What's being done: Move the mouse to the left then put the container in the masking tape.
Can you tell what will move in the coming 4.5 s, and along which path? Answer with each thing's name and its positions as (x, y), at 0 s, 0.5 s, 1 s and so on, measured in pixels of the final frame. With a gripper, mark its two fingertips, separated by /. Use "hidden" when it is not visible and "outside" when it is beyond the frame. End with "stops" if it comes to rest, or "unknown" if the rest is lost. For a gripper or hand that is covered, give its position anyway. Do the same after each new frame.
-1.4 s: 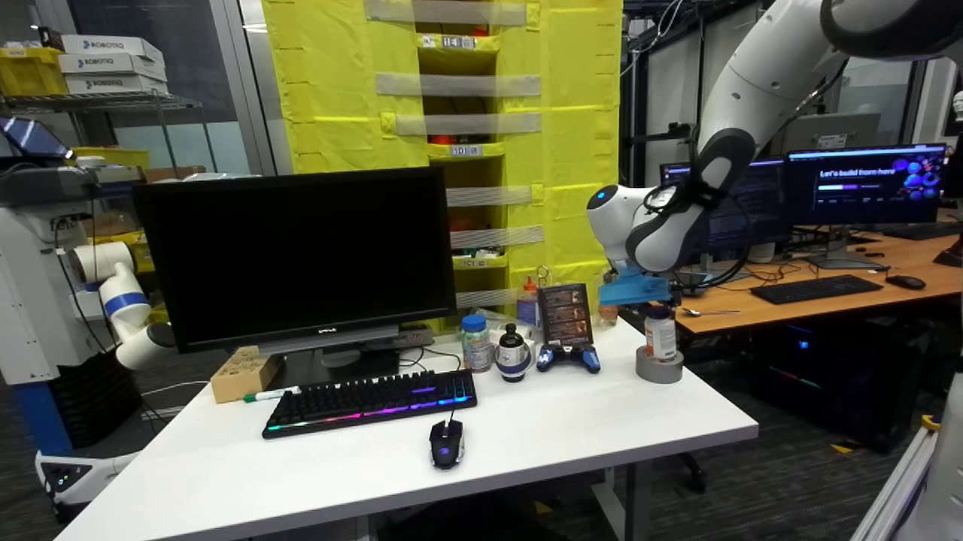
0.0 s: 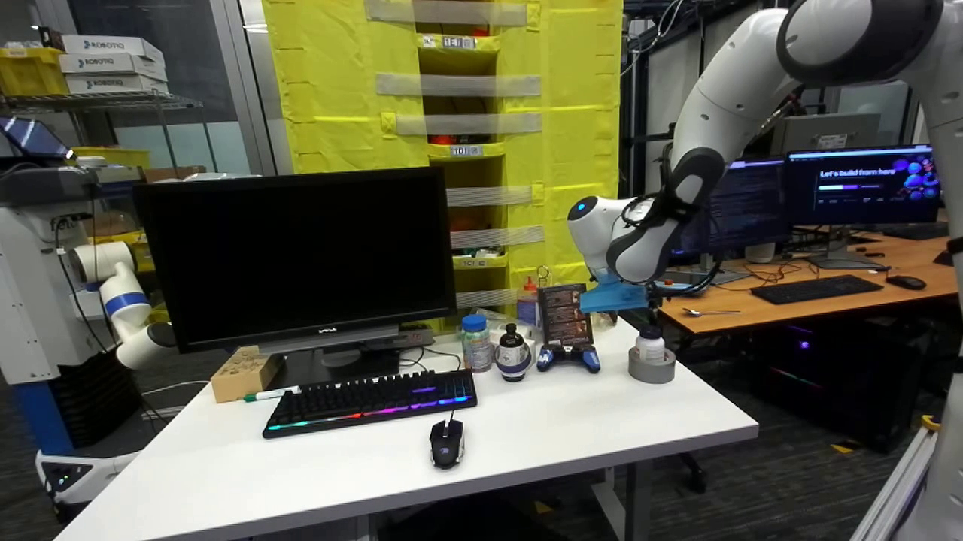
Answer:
robot gripper: (638, 335)/(661, 329) (629, 329)/(658, 322) (620, 323)/(655, 315) (612, 318)/(654, 309) (619, 329)/(658, 319) (620, 332)/(659, 322) (620, 331)/(659, 320) (621, 330)/(659, 318) (622, 324)/(659, 311) (623, 323)/(659, 309)

